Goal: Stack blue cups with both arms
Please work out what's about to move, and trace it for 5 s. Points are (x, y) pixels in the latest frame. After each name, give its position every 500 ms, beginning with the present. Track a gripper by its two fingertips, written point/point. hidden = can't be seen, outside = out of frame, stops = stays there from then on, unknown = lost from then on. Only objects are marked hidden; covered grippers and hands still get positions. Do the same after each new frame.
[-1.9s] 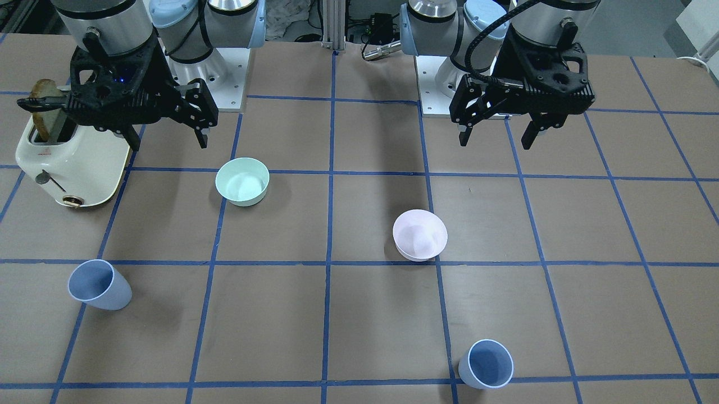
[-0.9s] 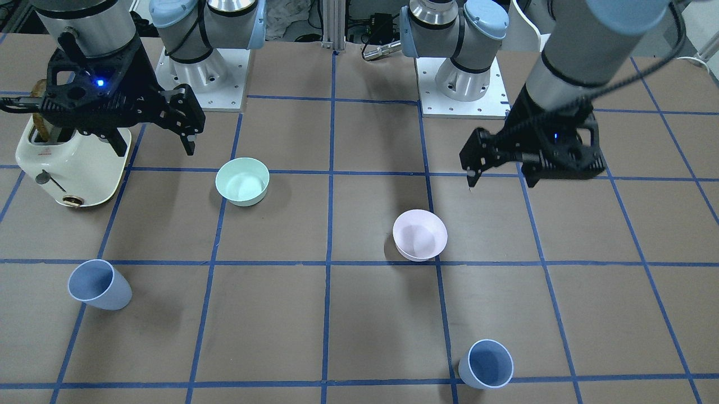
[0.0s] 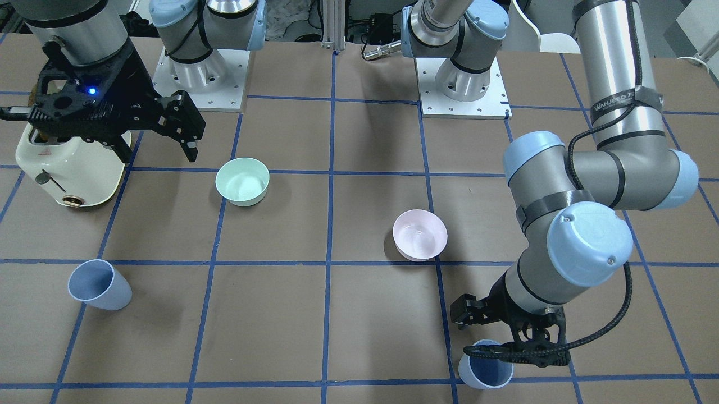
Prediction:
blue cup: (486, 365) (486, 365) (481, 362) (459, 353) (400, 317) (360, 284) (344, 266) (330, 249) stops
robot's left gripper: (511, 322)/(462, 319) (496, 346)/(450, 342) (487, 356)/(451, 353) (461, 351)/(458, 351) (379, 307)/(376, 307) (326, 259)/(324, 259) (326, 247)/(312, 248) (363, 241)/(317, 245) (434, 185)/(380, 181) (472, 143)/(416, 137) (505, 136)/(448, 136)
robot's right gripper: (193, 158)/(133, 159) (190, 158)/(131, 158) (190, 159)/(130, 158) (190, 159)/(131, 158) (190, 159)/(130, 158) (189, 160)/(129, 159) (189, 160)/(129, 159) (183, 163)/(123, 162) (117, 197)/(60, 192) (61, 245)/(8, 242) (67, 268)/(20, 266)

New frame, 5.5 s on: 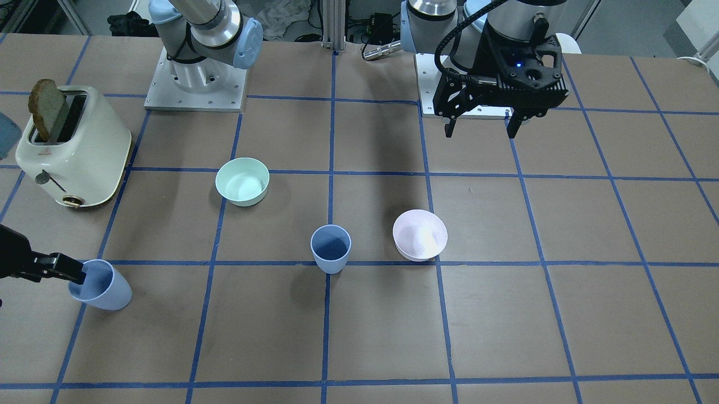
blue cup: (100, 285) (100, 283) (101, 281) (176, 261) (273, 231) (329, 216) (331, 226) (331, 234) stops
robot's right gripper: (82, 279)/(40, 277) (89, 284)/(63, 283) (83, 283)/(80, 283) (133, 263)/(130, 263) (271, 221)/(269, 221) (311, 208)/(309, 208) (313, 221)/(311, 221) (311, 224)/(308, 224) (317, 233)/(288, 233) (245, 203)/(192, 204) (207, 136)/(146, 142)

